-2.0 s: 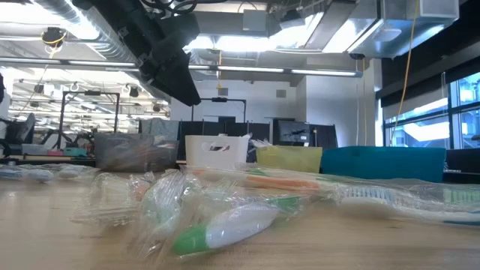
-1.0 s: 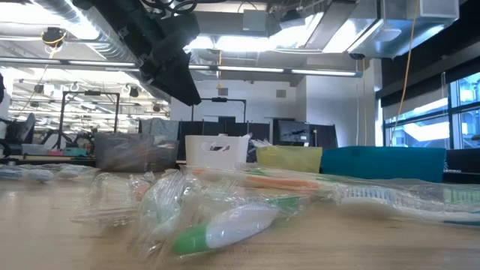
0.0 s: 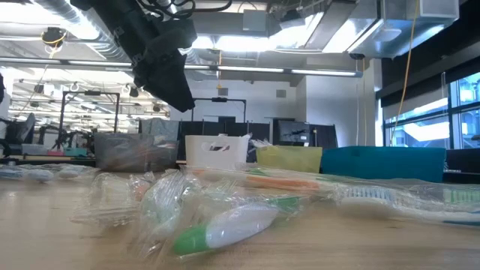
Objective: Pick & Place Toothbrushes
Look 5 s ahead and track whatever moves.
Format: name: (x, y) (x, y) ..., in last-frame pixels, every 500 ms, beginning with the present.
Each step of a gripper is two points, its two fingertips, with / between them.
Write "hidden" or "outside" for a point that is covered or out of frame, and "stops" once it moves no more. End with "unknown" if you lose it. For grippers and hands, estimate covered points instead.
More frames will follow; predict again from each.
wrapped blue and white toothbrush: hidden hidden (443, 164) (404, 159) (332, 135) (296, 117) (288, 108) (284, 105) (294, 121) (293, 133) (293, 140)
robot's left gripper: (185, 111)/(192, 108) (185, 111)/(192, 108) (184, 112)/(190, 110) (181, 114)/(186, 111) (163, 124)/(165, 122) (159, 121)/(157, 119) (162, 113)/(154, 109) (176, 98)/(161, 97) (186, 84)/(167, 81) stops
robot's right gripper: outside outside outside (420, 164)/(421, 165) (319, 130)/(320, 132) (286, 113)/(286, 114) (271, 94)/(271, 95) (284, 102)/(284, 102) (293, 123)/(294, 124) (294, 135)/(295, 135) (292, 146)/(294, 146)

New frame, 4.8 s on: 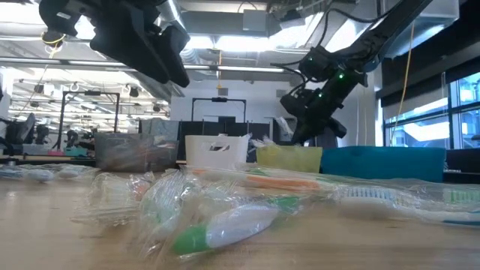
wrapped blue and white toothbrush: (293, 140) (293, 141) (293, 142) (293, 143) (290, 145) (285, 150) stops
wrapped orange and white toothbrush: (125, 194) (125, 194) (125, 194) (125, 194) (125, 194) (125, 194) (125, 194) (125, 194) (132, 194) (149, 193) (158, 182)
wrapped green and white toothbrush: (163, 205) (163, 205) (163, 205) (163, 205) (163, 205) (163, 205) (163, 205) (163, 205) (175, 203) (205, 200) (223, 197)
wrapped green and white toothbrush: (244, 221) (244, 221) (244, 221) (244, 221) (244, 221) (244, 221) (244, 221) (244, 221) (258, 223) (294, 228) (317, 231)
robot's left gripper: (185, 85)/(167, 81) (185, 85)/(167, 81) (185, 85)/(167, 81) (184, 86)/(166, 82) (181, 89)/(163, 85) (169, 119)/(139, 122) (163, 141)/(122, 149) (151, 184)/(108, 194) (144, 193)/(109, 198) (115, 200)/(101, 202) (110, 201)/(100, 202)
robot's right gripper: (293, 143)/(294, 143) (292, 145)/(294, 145) (295, 148)/(297, 149) (292, 148)/(294, 149) (291, 148)/(296, 150) (289, 146)/(299, 151) (295, 131)/(302, 135) (299, 132)/(304, 134) (303, 138)/(307, 139) (314, 121)/(316, 123) (330, 110)/(331, 111)

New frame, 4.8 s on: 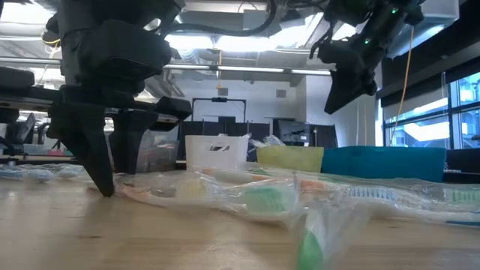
wrapped orange and white toothbrush: (160, 192) (155, 166) (150, 141) (158, 114) (172, 101) (171, 103) (153, 113) (142, 124) (138, 134) (134, 144) (133, 150)
wrapped green and white toothbrush: (315, 231) (321, 231) (326, 231) stops
robot's left gripper: (111, 201)/(99, 203) (100, 193)/(91, 194) (96, 156)/(87, 156) (134, 128)/(128, 128) (165, 107)/(165, 107) (166, 111)/(167, 111) (150, 114)/(152, 114) (139, 124)/(141, 125) (135, 141)/(137, 141) (130, 148)/(133, 149) (128, 147)/(134, 150)
robot's right gripper: (327, 112)/(328, 113) (341, 120)/(341, 121) (334, 107)/(335, 107) (332, 92)/(333, 95) (330, 90)/(331, 92) (330, 91)/(331, 92) (330, 90)/(331, 92) (330, 91)/(331, 91) (328, 87)/(329, 89) (328, 88)/(328, 89) (335, 86)/(335, 90)

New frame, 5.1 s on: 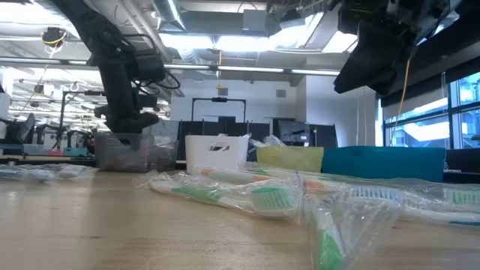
wrapped green and white toothbrush: (367, 186) (367, 186) (367, 186) (367, 186) (367, 186) (367, 186) (367, 186) (367, 186) (367, 186) (367, 186) (363, 172)
robot's left gripper: (129, 148)/(136, 151) (127, 140)/(139, 144) (137, 124)/(148, 126) (157, 114)/(166, 112) (171, 112)/(176, 104) (170, 104)/(174, 95) stops
robot's right gripper: (337, 85)/(337, 90) (349, 67)/(344, 85) (356, 36)/(347, 56) (358, 20)/(348, 36) (366, 11)/(355, 26) (394, 31)/(381, 45) (417, 72)/(404, 82) outside/(461, 137) outside/(454, 172) outside/(461, 206) (458, 204)/(454, 202)

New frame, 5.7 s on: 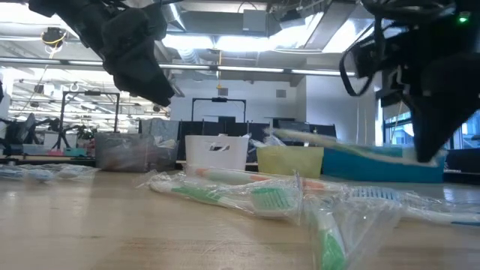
wrapped green and white toothbrush: (355, 149) (339, 116) (345, 110) (353, 99) (358, 113) (364, 127) (365, 137) (363, 144) (363, 151) hidden hidden
robot's left gripper: (168, 105)/(172, 97) (168, 105)/(171, 97) (168, 105)/(171, 97) (168, 105)/(171, 97) (168, 105)/(170, 97) (168, 105)/(170, 97) (168, 105)/(170, 97) (168, 105)/(170, 97) (167, 106)/(168, 96) (162, 107)/(160, 95) (110, 111)/(88, 92)
robot's right gripper: (425, 158)/(423, 157) (384, 123)/(384, 122) (387, 124)/(387, 123) (381, 105)/(382, 105) (381, 108)/(382, 108) (384, 119)/(385, 119) (394, 147)/(395, 147) (389, 154)/(390, 154) (395, 165)/(395, 164) stops

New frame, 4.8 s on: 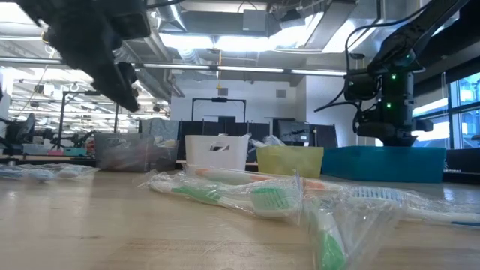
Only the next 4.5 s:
wrapped teal and white toothbrush: (21, 174) (21, 174) (21, 174) (21, 174) (22, 174) (22, 174) (26, 169) (30, 163) (49, 153) (90, 140)
robot's left gripper: (135, 110)/(123, 94) (54, 131)/(24, 117) (26, 141)/outside (33, 159)/outside (50, 172)/(16, 180) (51, 177)/(26, 181) (40, 183)/(27, 184) (55, 171)/(53, 171) (82, 156)/(80, 156) (154, 112)/(153, 112)
robot's right gripper: (395, 166)/(396, 166) (395, 167)/(395, 167) (392, 168)/(395, 168) (379, 159)/(386, 160) (387, 143)/(391, 144) (394, 130)/(396, 131) (393, 122)/(394, 123) (393, 110)/(393, 111) (396, 104)/(396, 105) (395, 123)/(395, 124)

